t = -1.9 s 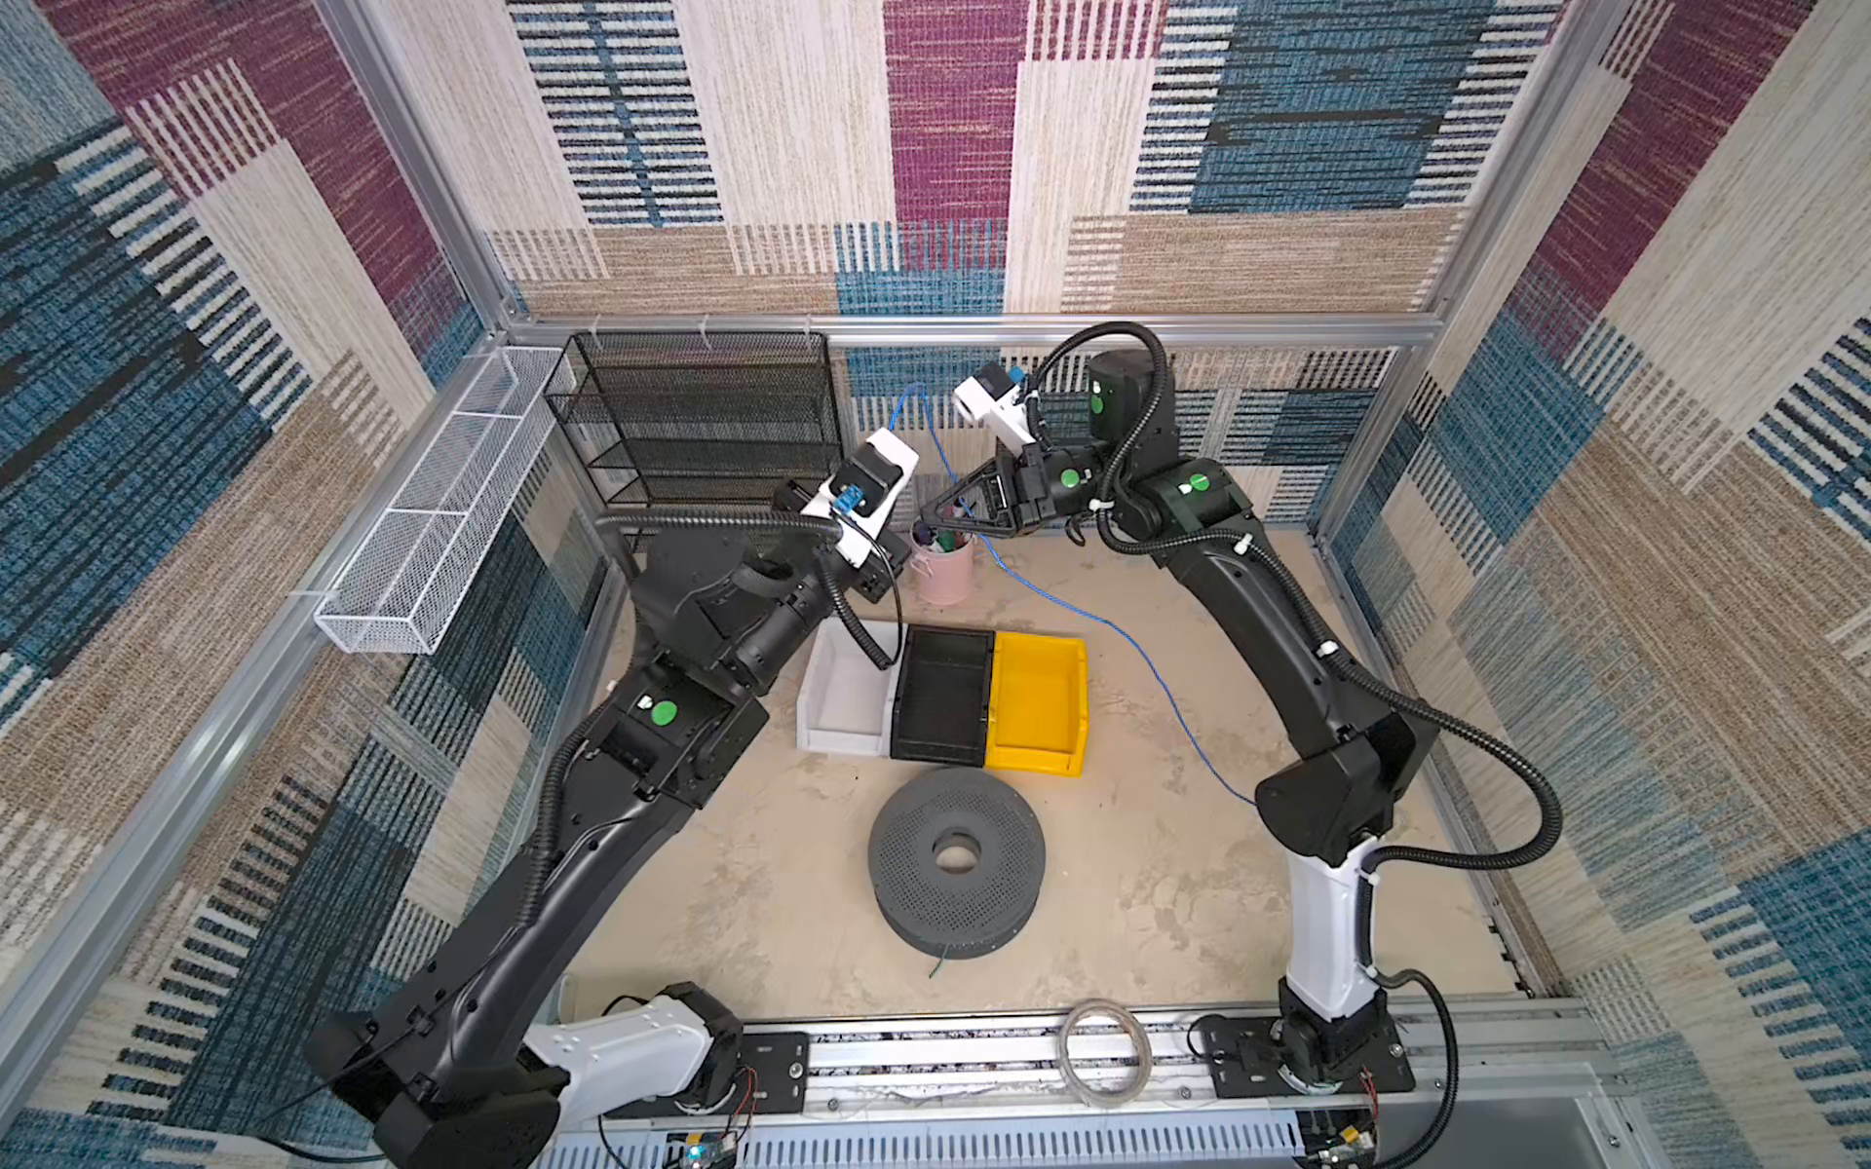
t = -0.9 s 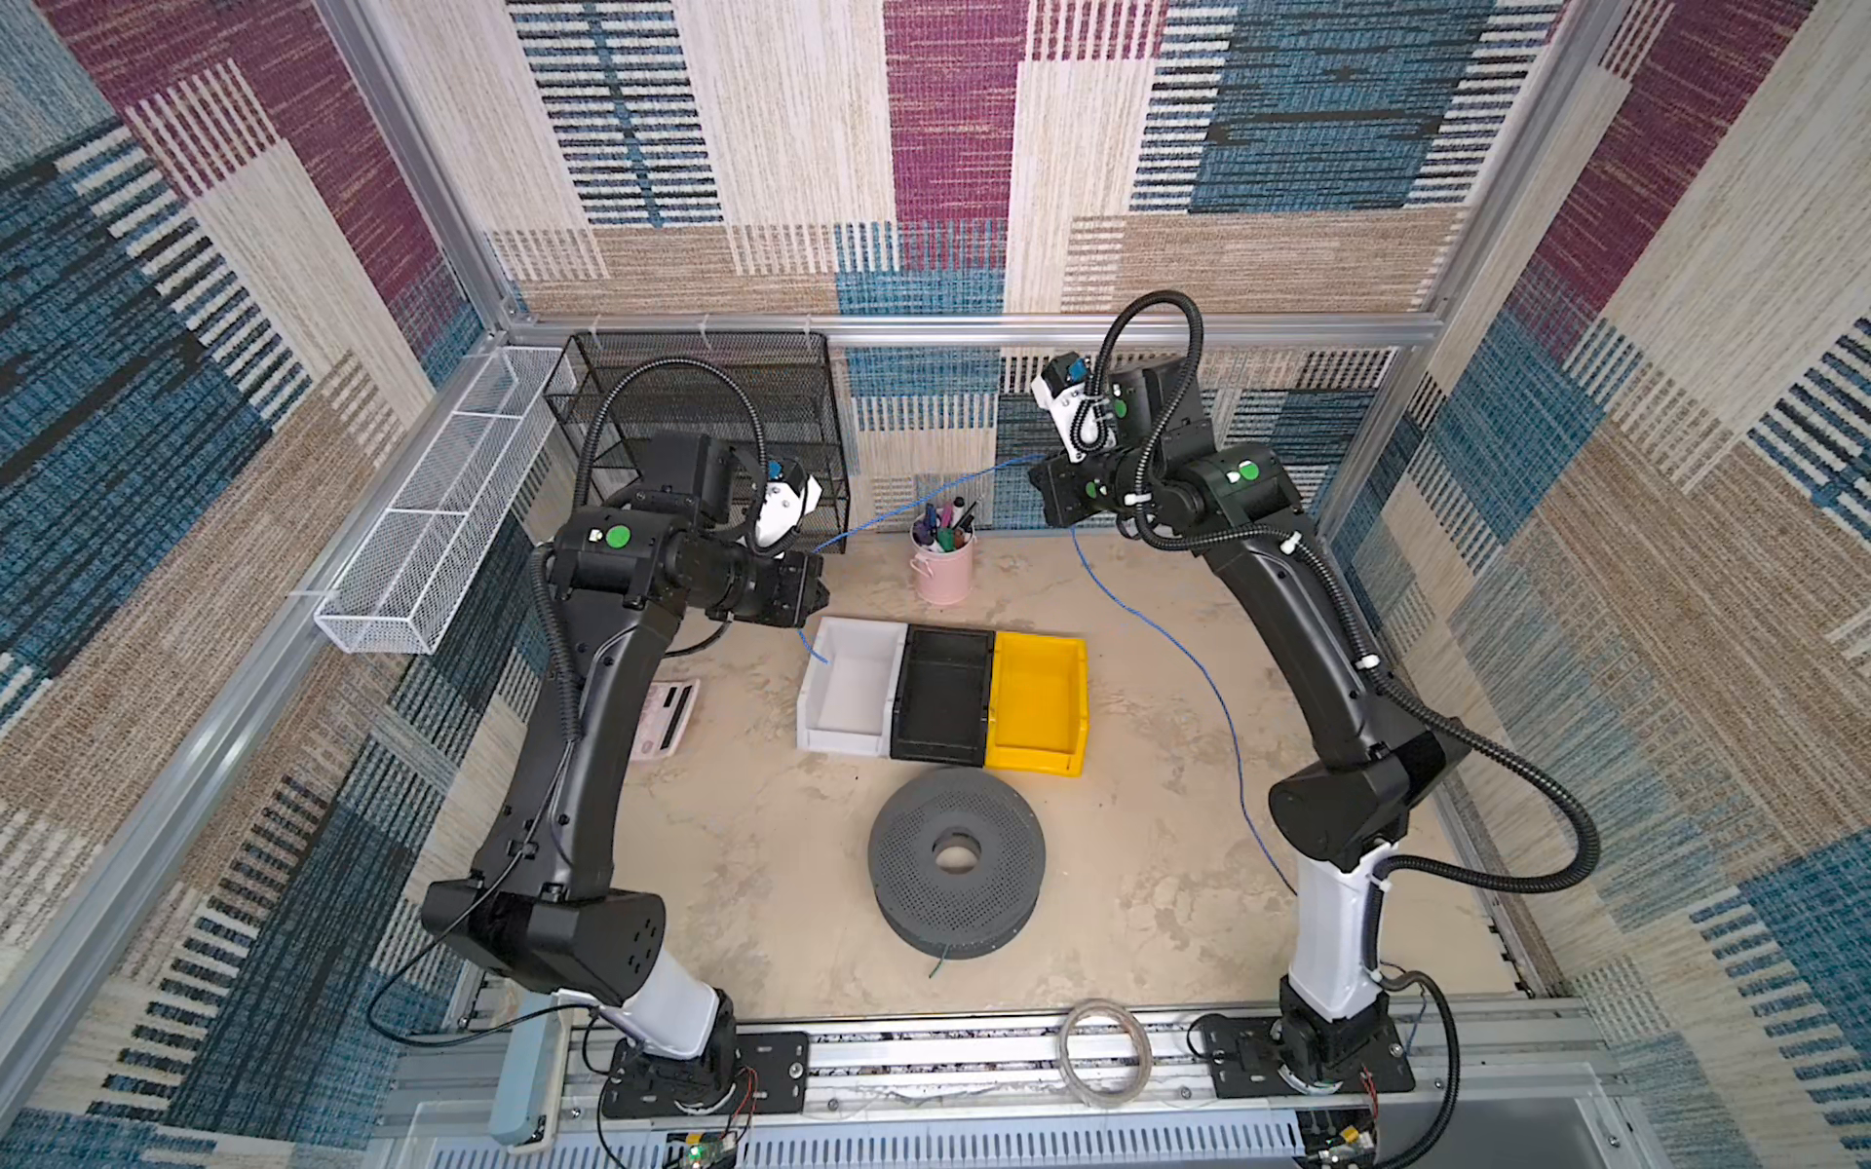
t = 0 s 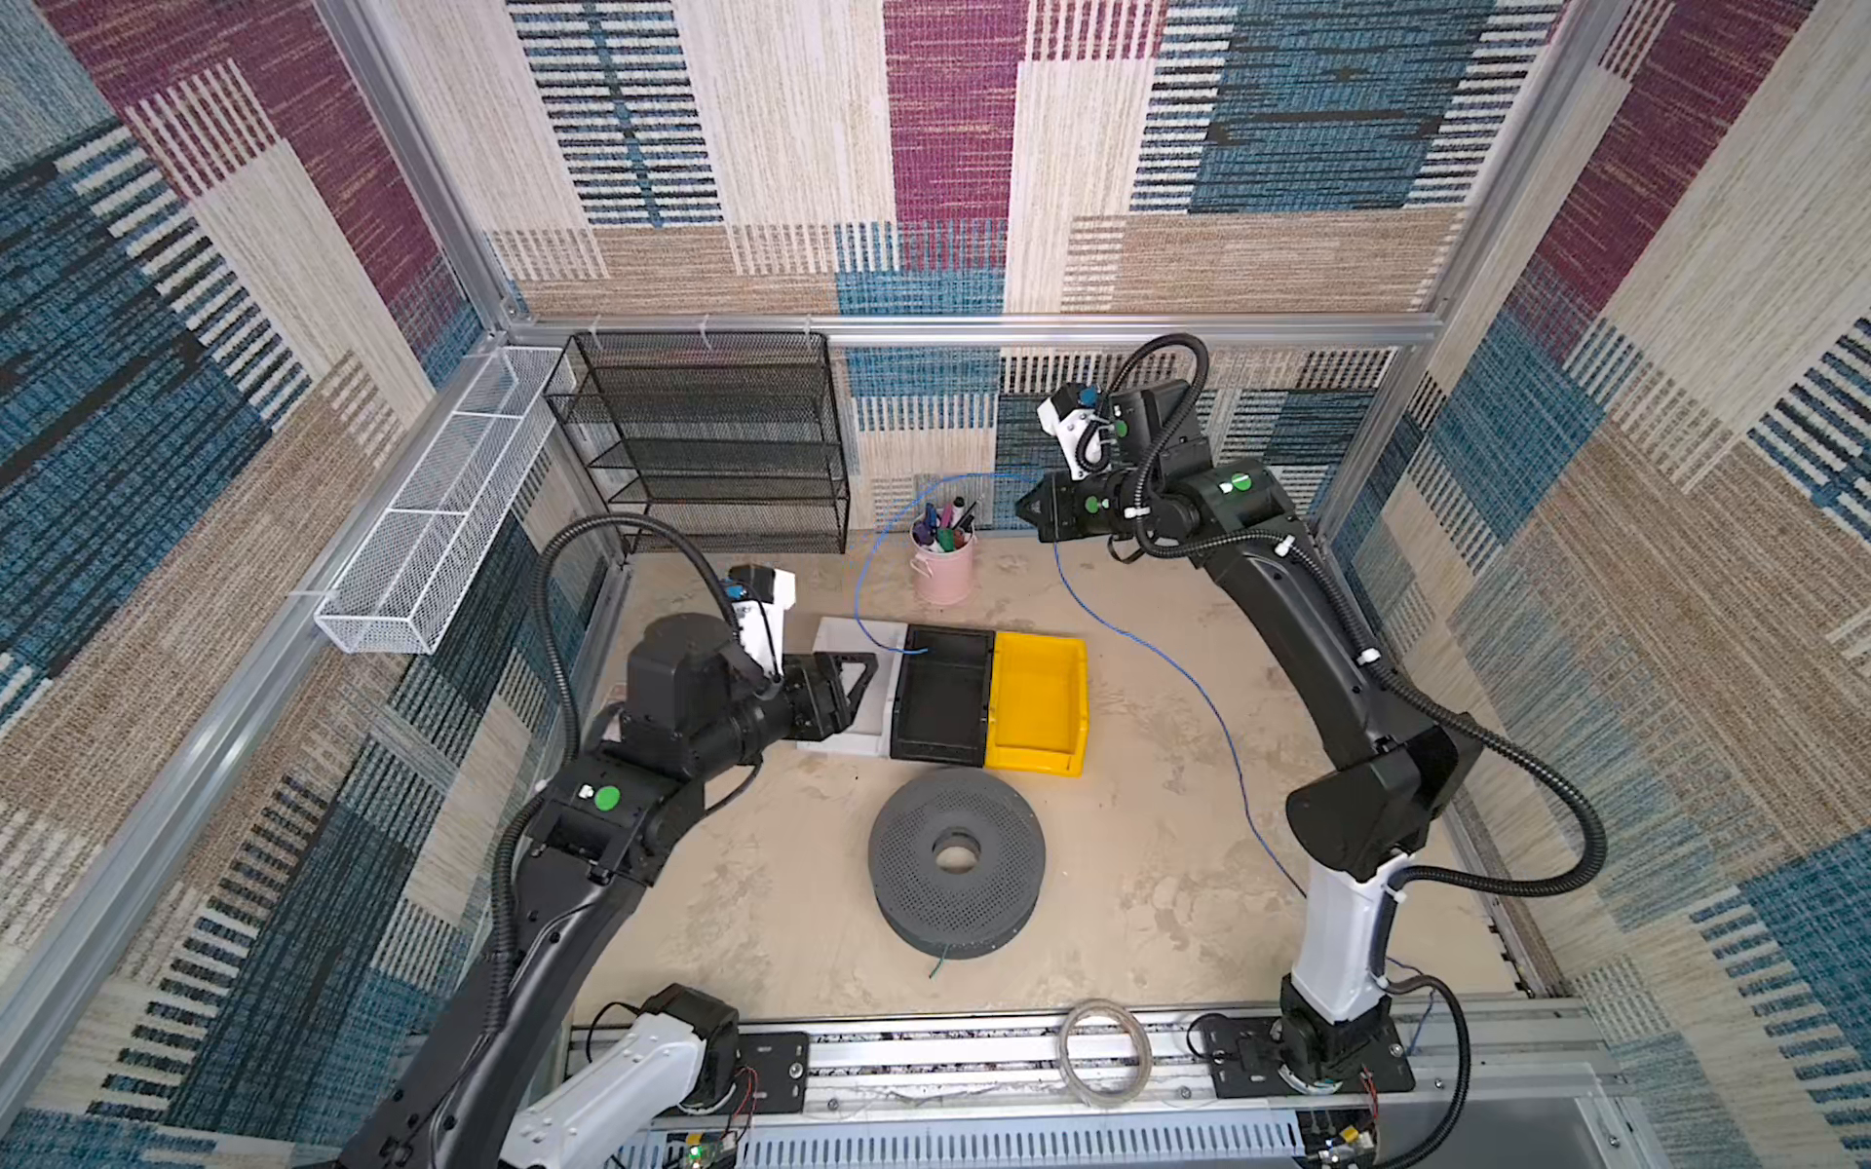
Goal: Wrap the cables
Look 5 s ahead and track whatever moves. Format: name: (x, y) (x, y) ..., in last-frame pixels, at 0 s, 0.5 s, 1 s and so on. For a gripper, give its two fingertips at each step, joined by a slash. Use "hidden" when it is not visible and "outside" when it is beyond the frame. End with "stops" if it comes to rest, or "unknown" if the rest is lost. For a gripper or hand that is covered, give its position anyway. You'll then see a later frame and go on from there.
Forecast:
blue cable: (1093, 617) (1081, 615) (1071, 613) (1067, 610) (1062, 606) (1061, 607) (1061, 606) (1096, 603) (1140, 600) (1139, 601) (1107, 603)
robot's left gripper: (830, 662)/(875, 661) (845, 614)/(900, 613) (815, 615)/(871, 614) (806, 654)/(865, 663) (844, 623)/(902, 636) (843, 599)/(882, 603) (867, 594)/(868, 594) (835, 633)/(838, 634) (816, 636)/(819, 637) (814, 603)/(817, 605) (806, 533)/(809, 535)
robot's right gripper: (1017, 508)/(1019, 508) (993, 495)/(994, 495) (991, 500)/(992, 500) (986, 489)/(987, 489) (983, 492)/(985, 493) (984, 499)/(985, 500) (987, 489)/(988, 490) (1059, 461)/(1061, 461) (1105, 493)/(1107, 492) (1073, 552)/(1109, 536) (1070, 658)/(1110, 636)

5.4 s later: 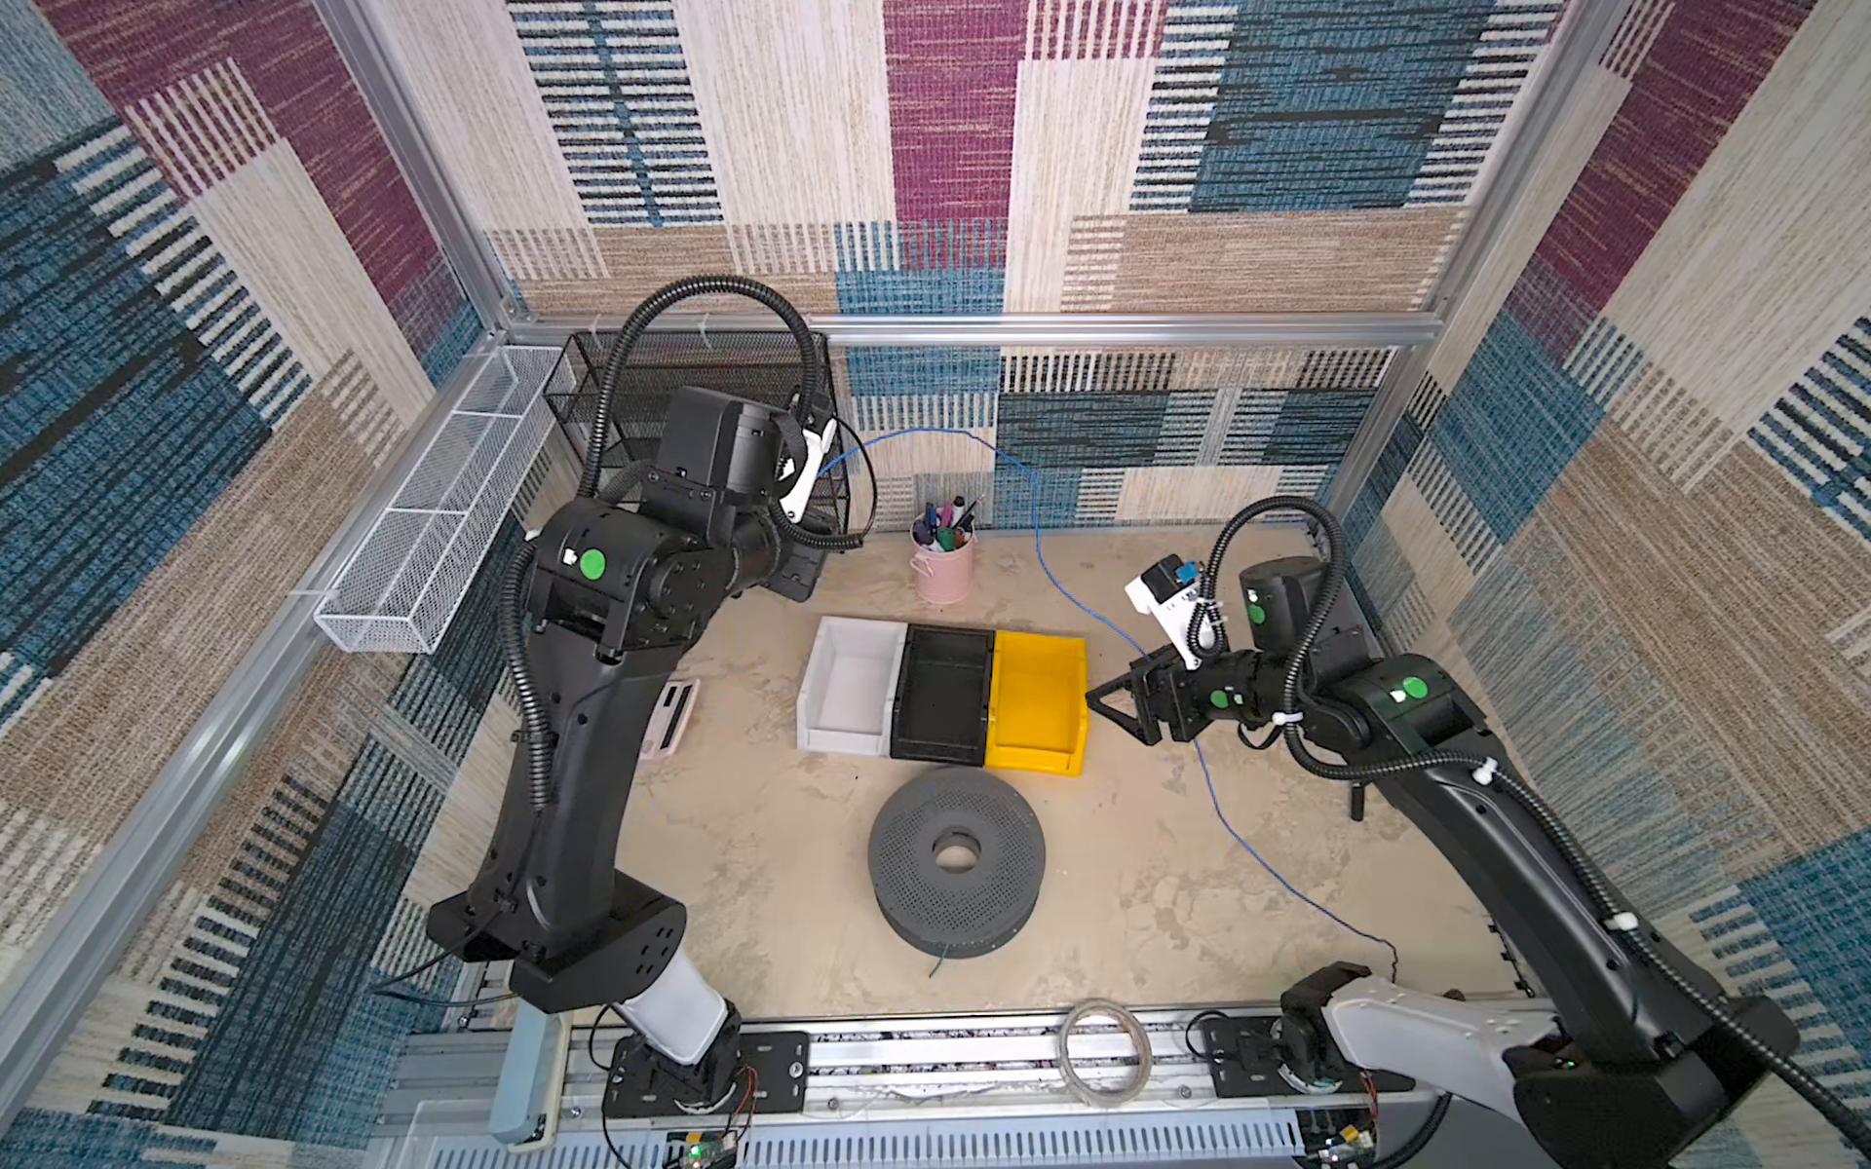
blue cable: (1082, 605) (1076, 599) (1076, 589) (1079, 544) (1072, 494) (1050, 479) (1048, 528) (1073, 605) (1099, 682) (1116, 738) (1120, 764)
robot's left gripper: (796, 525)/(798, 526) (790, 526)/(793, 528) (789, 526)/(792, 528) (782, 525)/(785, 526) (717, 546)/(720, 548) (741, 704)/(744, 706) (802, 785)/(804, 786) (830, 742)/(831, 742) (861, 804)/(863, 805) (899, 840)/(901, 841) (902, 872)/(903, 871)
robot's right gripper: (1088, 699)/(1131, 671) (1122, 696)/(1164, 676) (1118, 705)/(1170, 686) (1117, 736)/(1123, 734) (1165, 569)/(1167, 568) (1203, 510)/(1205, 510) (1176, 508)/(1201, 498) (1147, 531)/(1207, 512) (960, 580)/(1002, 524) (915, 724)/(930, 656) (909, 799)/(916, 723)

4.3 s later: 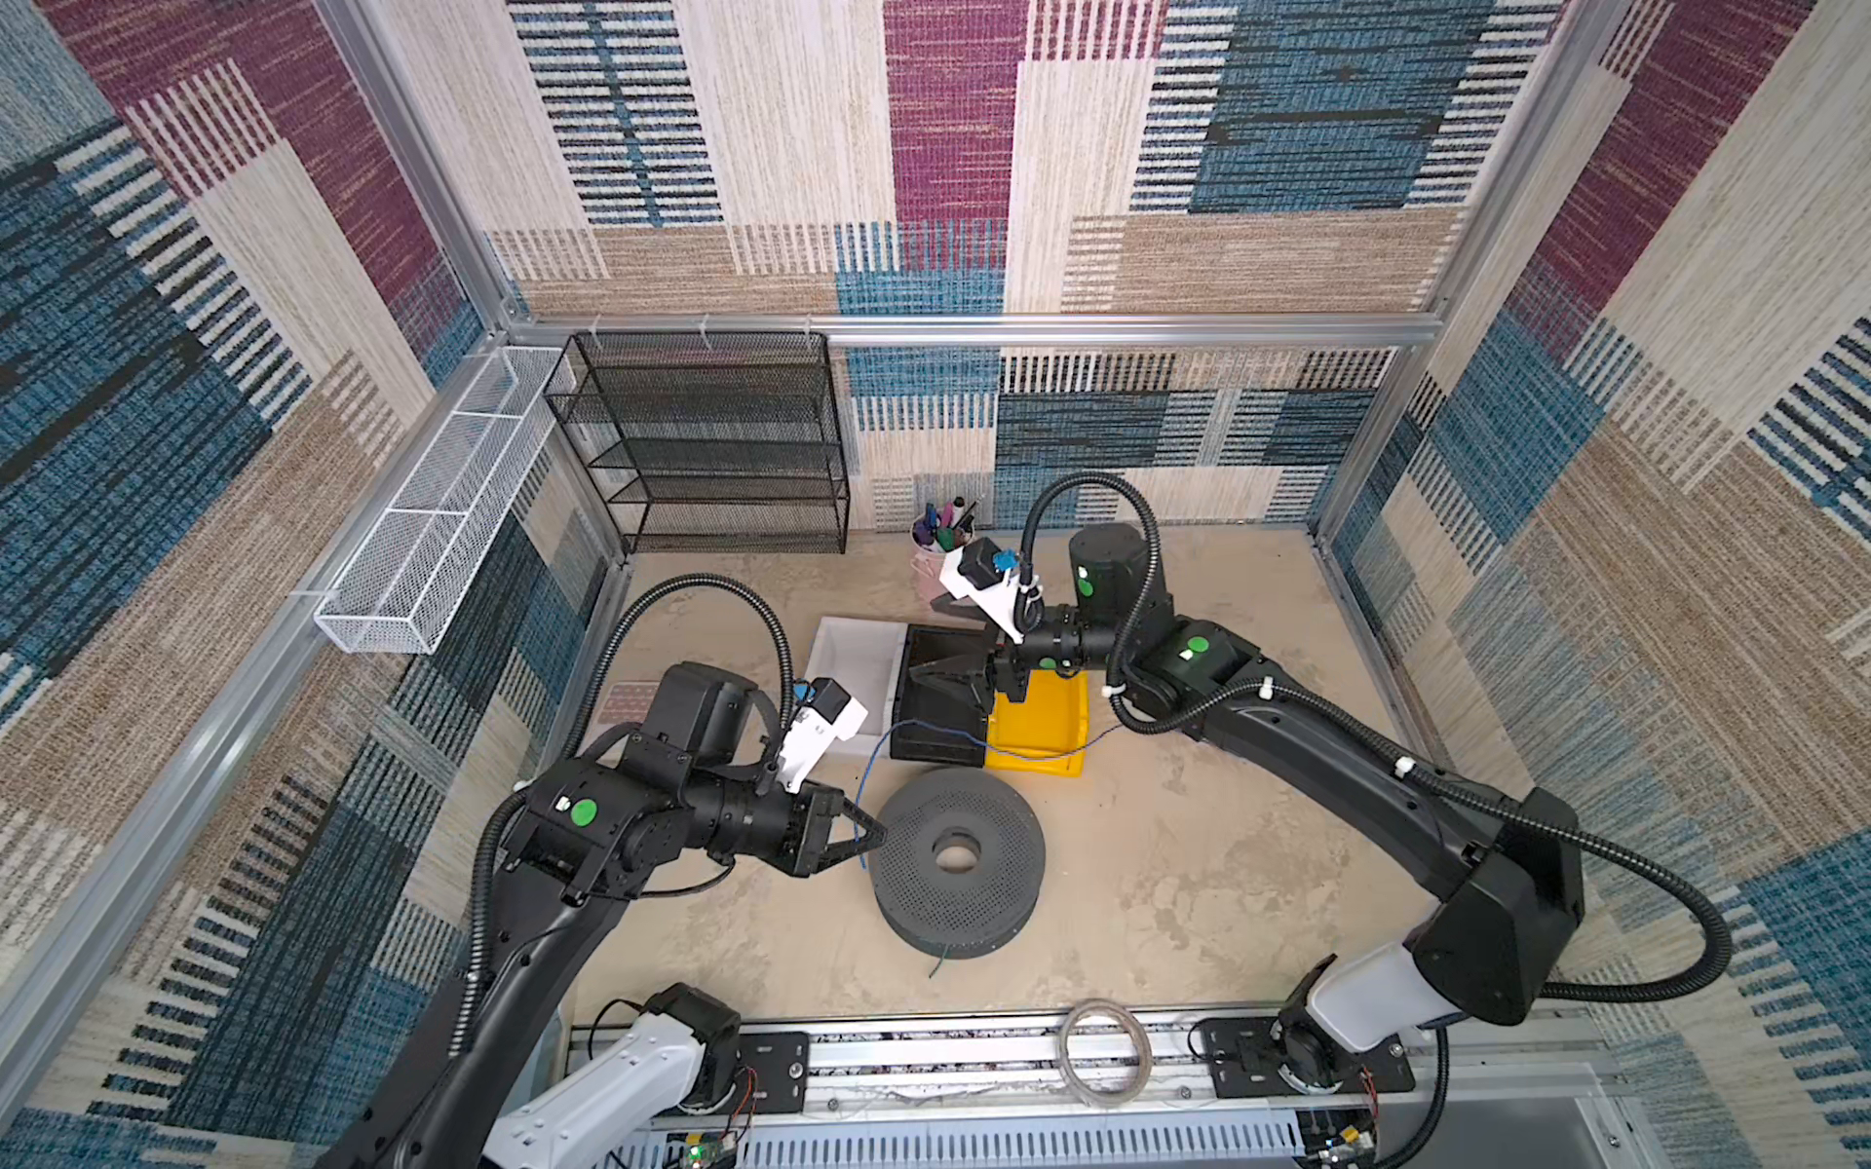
blue cable: (1114, 728) (1118, 754) (1123, 779) (1128, 792) (1141, 785) (1154, 794) (1142, 811) (1139, 812) (1134, 815) (1128, 818) (1093, 836)
robot's left gripper: (883, 837)/(885, 838) (903, 861)/(904, 862) (912, 844)/(913, 844) (915, 827)/(916, 826) (878, 786)/(917, 769) (825, 759)/(868, 772) (881, 748)/(908, 770) (878, 745)/(901, 760) (903, 745)/(906, 747) (879, 743)/(880, 744) (834, 751)/(836, 750)
robot's right gripper: (914, 670)/(934, 606) (912, 787)/(921, 714) (890, 798)/(894, 729) (879, 759)/(880, 749) (902, 765)/(902, 762) (905, 831)/(904, 828) (892, 834)/(891, 832) (894, 838)/(893, 835) (893, 840)/(891, 838) (914, 842)/(901, 808) (895, 839)/(905, 775)

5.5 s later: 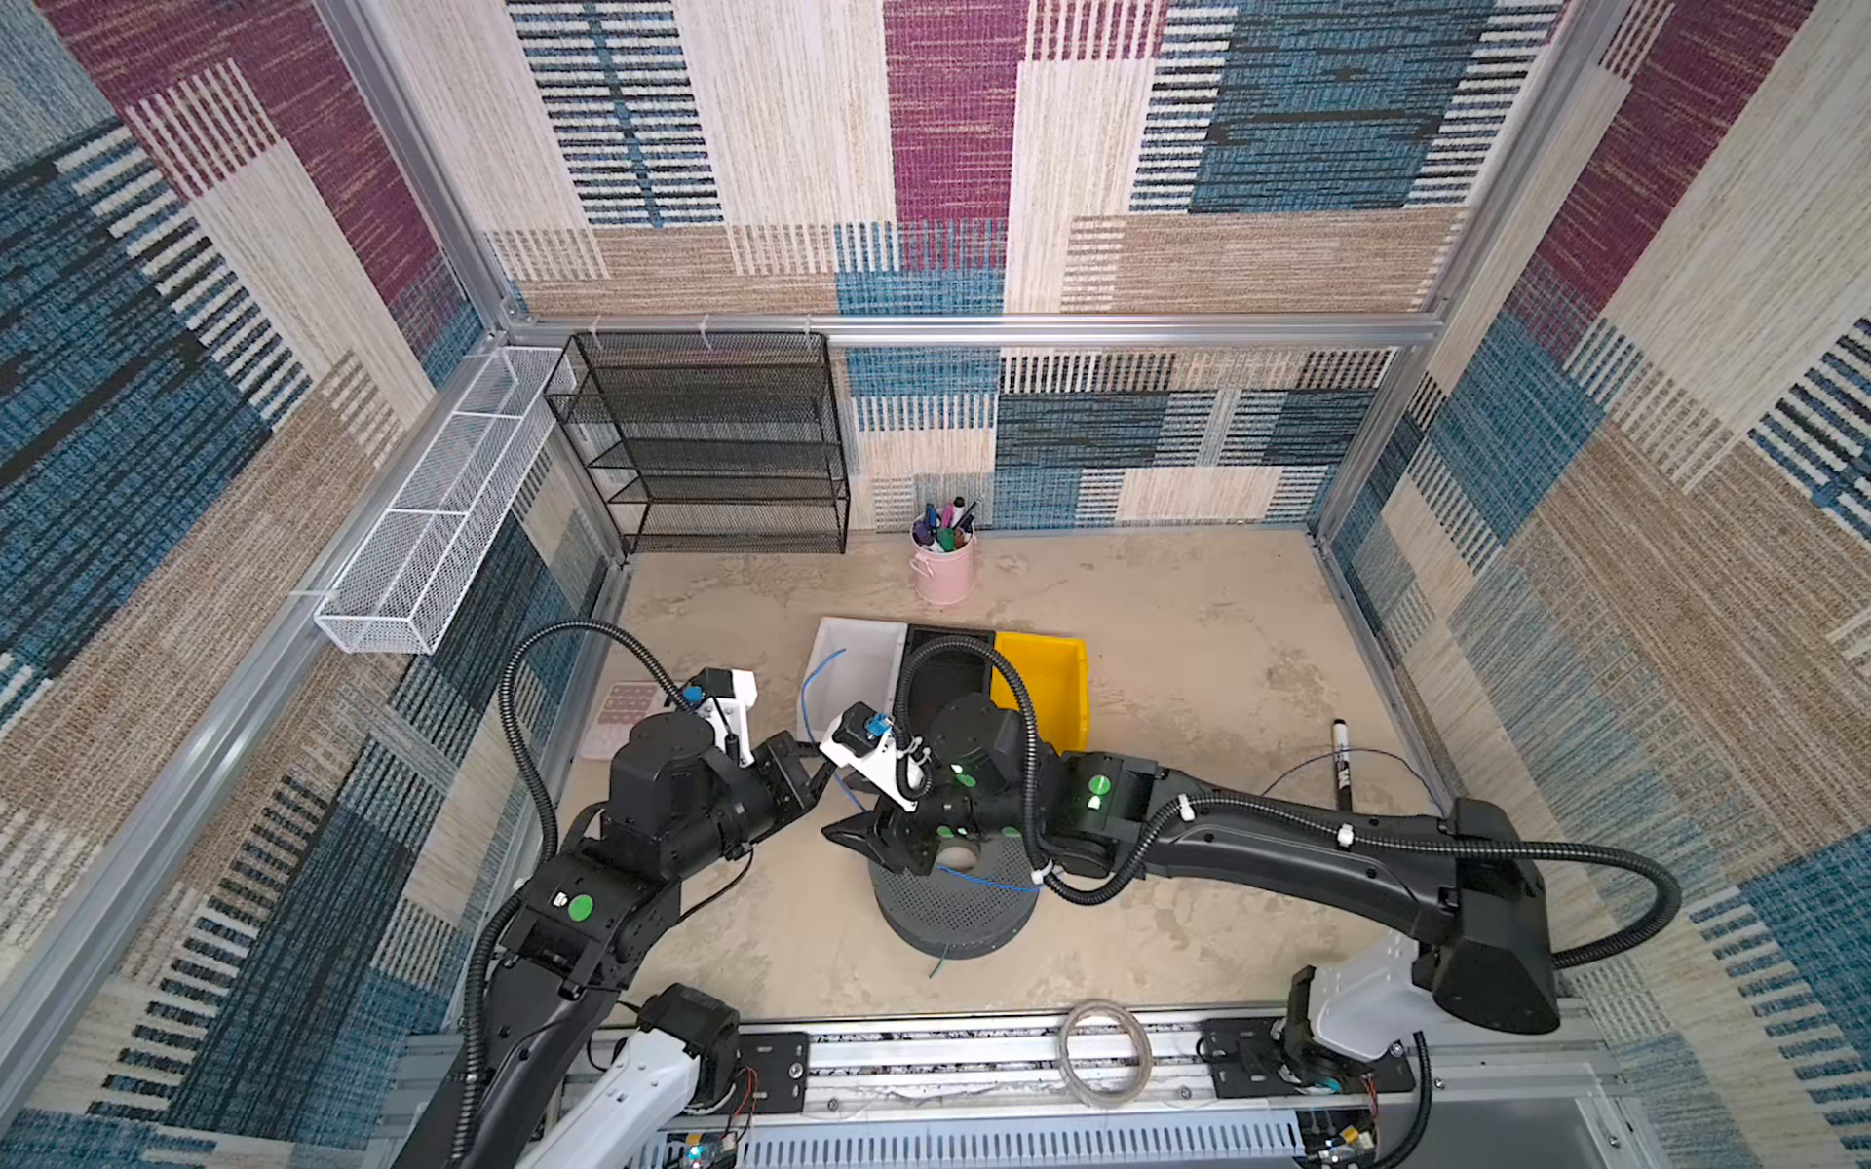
blue cable: (1099, 859) (1102, 842) (1118, 836) (1144, 849) (1144, 855) (1142, 853) (1147, 846) (1181, 838) (1217, 827) (1235, 839) (1235, 848)
gray cable spool: (956, 859) (956, 859) (956, 859) (956, 859) (956, 859) (956, 852) (941, 831) (898, 793) (964, 802) (1004, 778) (982, 774)
yellow bin: (1038, 701) (1038, 701) (1038, 701) (1038, 701) (1038, 701) (1038, 701) (1038, 701) (1038, 701) (1038, 696) (1038, 671) (1038, 660)
robot's left gripper: (837, 751)/(839, 750) (842, 753)/(844, 752) (809, 762)/(853, 737) (810, 842)/(850, 825) (865, 872)/(892, 860) (895, 862)/(902, 858) (886, 799)/(889, 797) (891, 767)/(894, 767) (994, 783)/(997, 784) (1029, 756)/(1032, 757) (1003, 747)/(1007, 747)
robot's right gripper: (826, 832)/(847, 785) (835, 803)/(837, 800) (853, 814)/(854, 812) (920, 855)/(921, 853) (925, 849)/(925, 847) (910, 843)/(911, 840) (914, 837)/(915, 835) (967, 833)/(968, 831) (1013, 797)/(1014, 795) (1052, 801)/(1053, 800) (1044, 817)/(1045, 816)

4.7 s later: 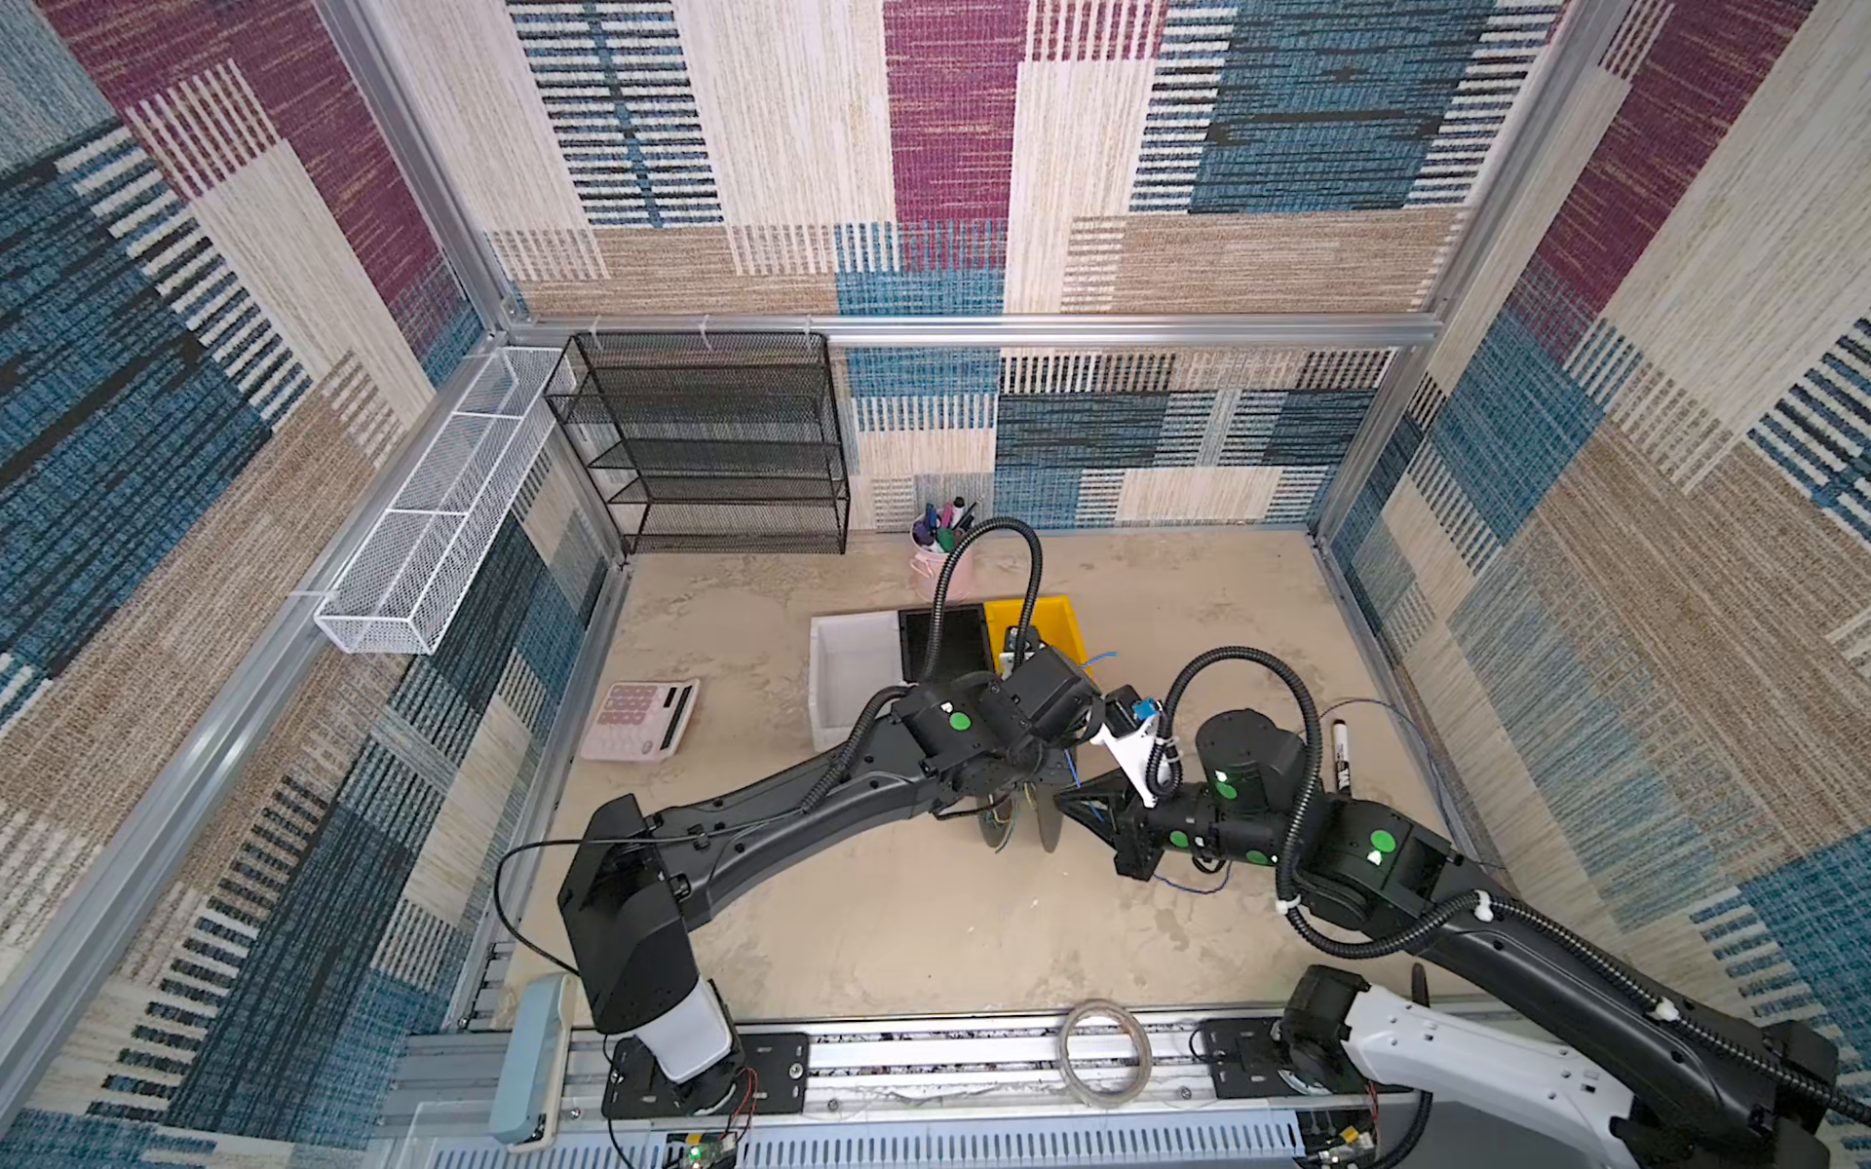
blue cable: (1243, 845) (1231, 850) (1228, 853) (1219, 859) (1190, 874) (1181, 870) stops
gray cable spool: (1020, 769) (956, 777) stops
robot's left gripper: (1043, 744)/(1047, 744) (978, 749)/(982, 749) (980, 758)/(984, 758) (956, 752)/(990, 748) (906, 756)/(940, 754) (912, 787)/(935, 788) (926, 787)/(938, 787) (910, 775)/(940, 773) (902, 765)/(942, 764) (918, 760)/(953, 760) (924, 759)/(940, 759)
robot's right gripper: (1053, 803)/(1055, 802) (1041, 822)/(1042, 820) (1041, 829)/(1042, 828) (1021, 854)/(1022, 853) (988, 877)/(989, 876) (973, 863)/(973, 862) (962, 853)/(963, 852) stops

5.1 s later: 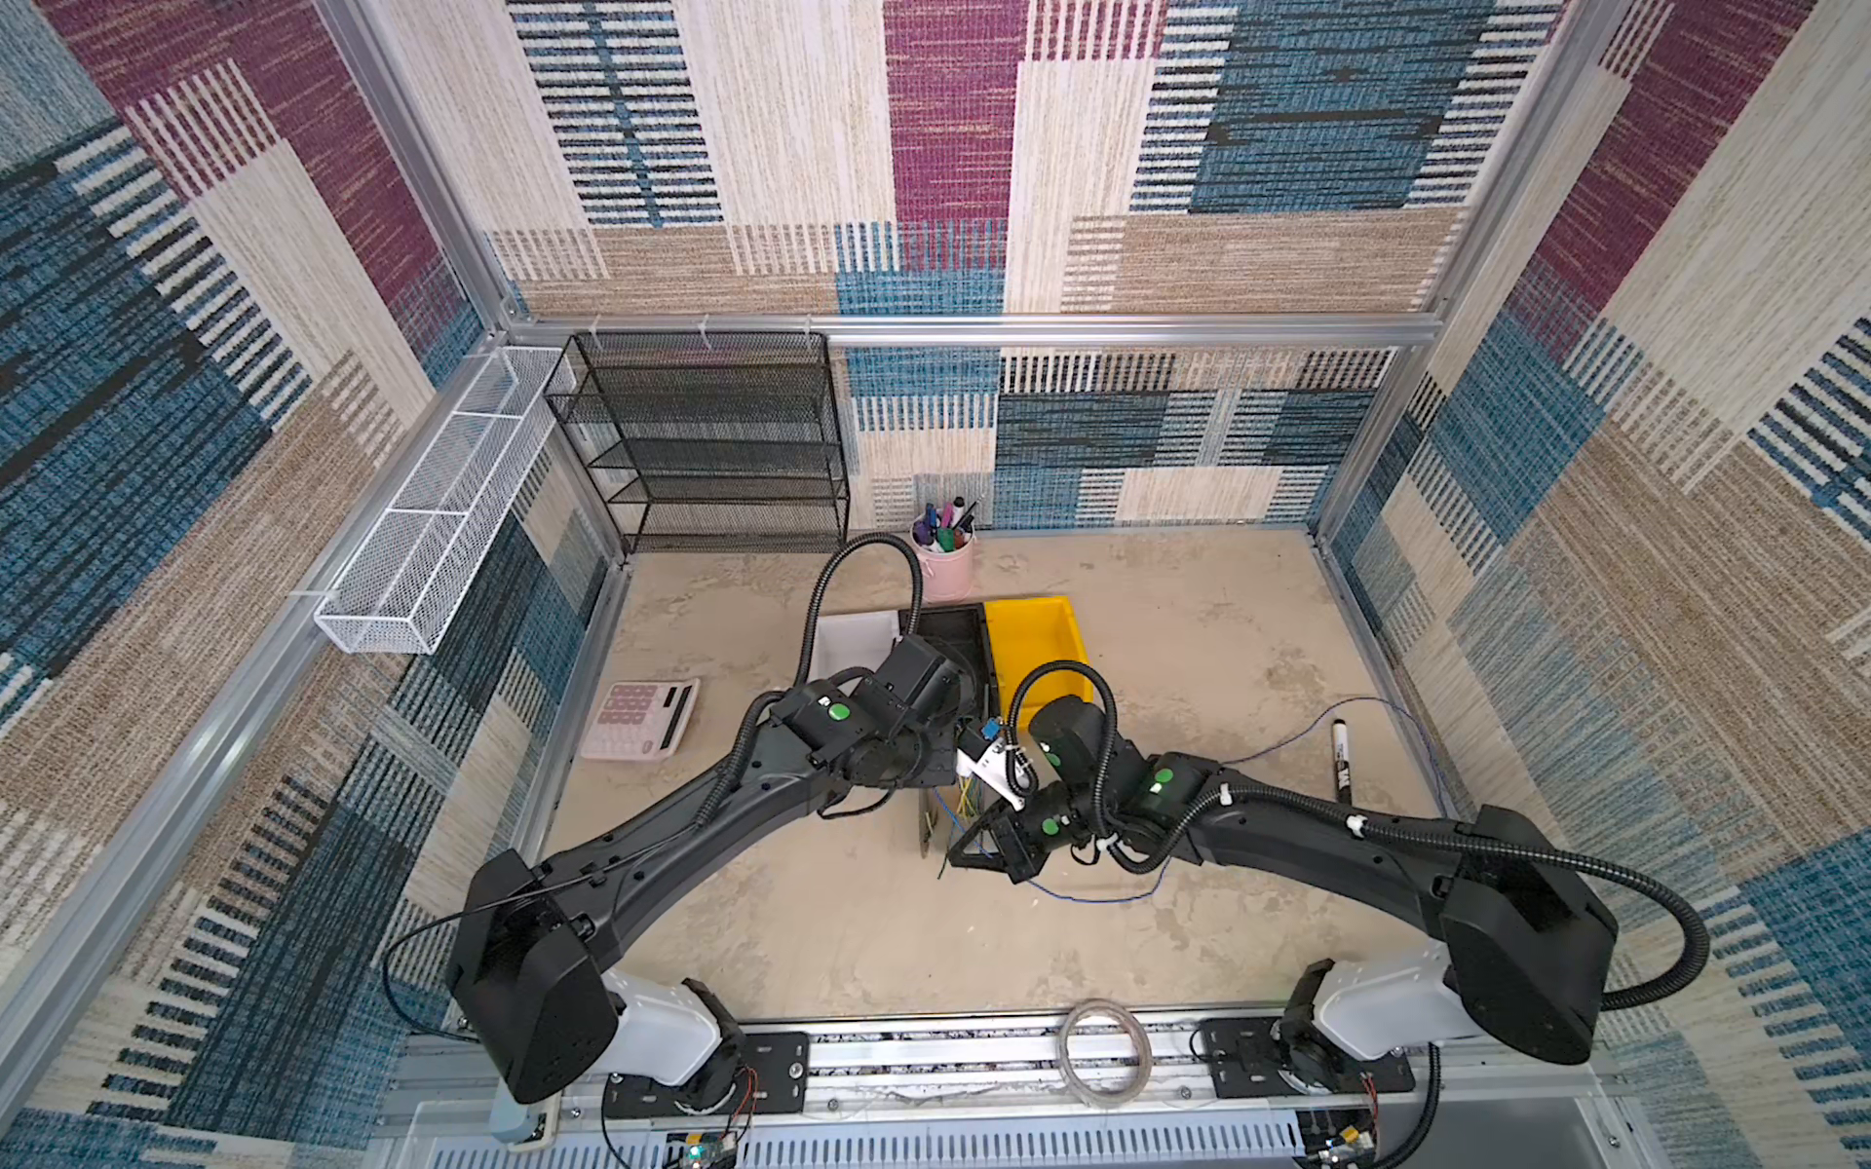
blue cable: (1169, 868) (1165, 870) (1142, 871) (1133, 876) (1129, 872) (1114, 862) (1120, 808) (1111, 779) (1104, 808) (1096, 833) (1093, 839)
gray cable spool: (956, 774) (956, 772) (942, 753) (924, 713) (900, 690) (899, 684) (896, 731) (884, 756) (862, 744) (859, 724) (851, 716)
robot's left gripper: (927, 759)/(937, 759) (932, 760)/(936, 760) (897, 751)/(901, 751) (879, 714)/(883, 713) (852, 701)/(855, 700) (841, 694)/(844, 692) (837, 734)/(840, 734) (828, 765)/(832, 766) (810, 744)/(814, 746) (806, 721)/(810, 723) (799, 711)/(803, 712)
robot's right gripper: (951, 858)/(952, 857) (951, 863)/(954, 859) (984, 891)/(996, 848) (994, 927)/(997, 884) (999, 902)/(1001, 897) (1004, 870)/(1004, 869) (996, 788)/(997, 787) (992, 776)/(993, 775) (1011, 820)/(1023, 811) (1026, 835)/(1041, 824) (1016, 852)/(1035, 833)

